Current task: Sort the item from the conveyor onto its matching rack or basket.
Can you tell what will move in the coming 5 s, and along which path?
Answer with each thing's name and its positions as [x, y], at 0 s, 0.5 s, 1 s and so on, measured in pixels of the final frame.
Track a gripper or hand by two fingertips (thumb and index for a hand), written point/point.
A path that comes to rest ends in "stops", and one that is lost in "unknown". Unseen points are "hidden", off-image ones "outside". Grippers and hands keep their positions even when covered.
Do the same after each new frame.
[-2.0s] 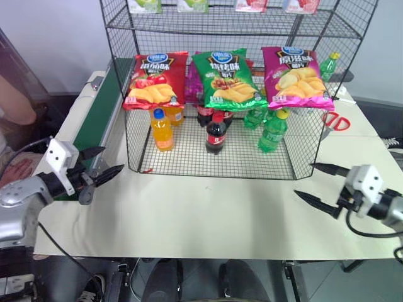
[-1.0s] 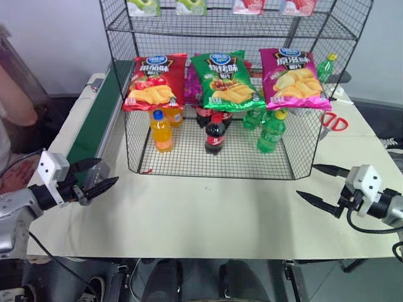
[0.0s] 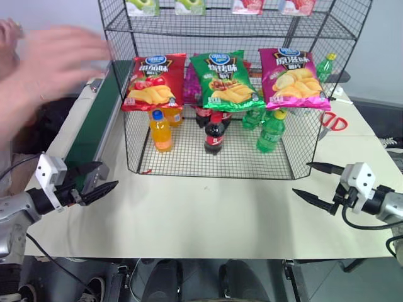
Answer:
green chip bag: [227, 82] [221, 81] [187, 90] [49, 92] [101, 8] [117, 76] [114, 80] [108, 89] [100, 103] [90, 120] [79, 137]
left gripper: [103, 163]/[119, 181] [103, 164]/[119, 183] [103, 165]/[119, 183] [103, 164]/[118, 183] [102, 167]/[118, 186] [103, 173]/[119, 191] [100, 170]/[118, 188] [93, 169]/[112, 188] [75, 165]/[98, 185] [56, 169]/[80, 192] [38, 173]/[62, 198]
right gripper: [305, 164]/[292, 189] [303, 164]/[290, 188] [300, 164]/[288, 189] [300, 162]/[287, 187] [295, 160]/[283, 186] [290, 159]/[278, 184] [286, 156]/[274, 182] [278, 156]/[268, 182] [253, 157]/[246, 185] [235, 161]/[231, 191] [218, 165]/[217, 197]
hand on the right: [103, 73]/[113, 52] [152, 66]/[160, 56] [170, 48]/[166, 38] [15, 45]/[28, 42] [98, 13]/[97, 4] [128, 76]/[138, 77] [119, 81]/[130, 82] [76, 101]/[85, 101] [20, 126]/[29, 131] [19, 129]/[28, 132] [18, 132]/[27, 134]
hand on the left: [3, 30]/[9, 20] [2, 30]/[8, 22] [1, 29]/[5, 21] outside [1, 24]/[4, 14] [1, 24]/[4, 13] [1, 24]/[3, 14] [1, 24]/[4, 14] outside outside outside

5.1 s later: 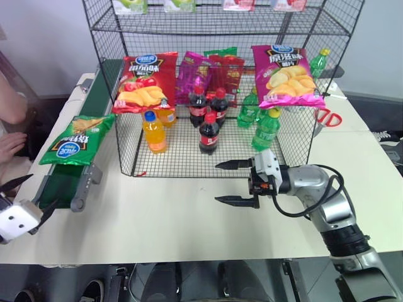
green chip bag: [77, 140] [71, 160] [69, 163] [68, 161] [105, 207] [153, 185] [175, 171] [179, 170] [186, 159] [203, 127] [220, 94]
left gripper: [34, 174]/[59, 199] [39, 169]/[62, 196] [53, 167]/[63, 189] [67, 166]/[59, 182] [89, 196]/[94, 193] [131, 176]/[136, 173] [151, 161]/[156, 157] [151, 159]/[159, 157] [131, 155]/[147, 165] [129, 148]/[146, 163] [126, 141]/[145, 160]
right gripper: [215, 166]/[214, 198] [216, 166]/[214, 198] [217, 164]/[215, 195] [219, 162]/[216, 193] [222, 162]/[222, 189] [218, 178]/[224, 198] [215, 176]/[216, 196] [205, 177]/[201, 190] [207, 173]/[203, 176] [219, 139]/[217, 139] [231, 104]/[231, 102]
hand on the left: outside outside outside outside outside outside [1, 40]/[3, 29] [1, 51]/[2, 40] stops

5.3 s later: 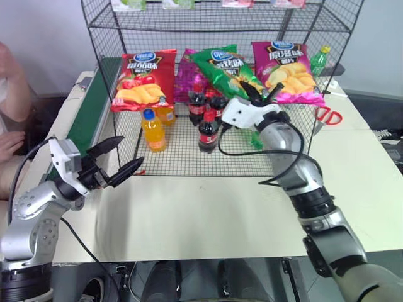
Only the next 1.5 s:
green chip bag: [230, 74] [222, 74] [215, 75] [215, 76]
left gripper: [125, 137]/[144, 158] [129, 139]/[148, 160] [132, 143]/[152, 163] [130, 145]/[150, 164]
right gripper: [238, 84]/[240, 81] [231, 76]/[221, 85] [225, 69]/[200, 94] [234, 54]/[203, 81]

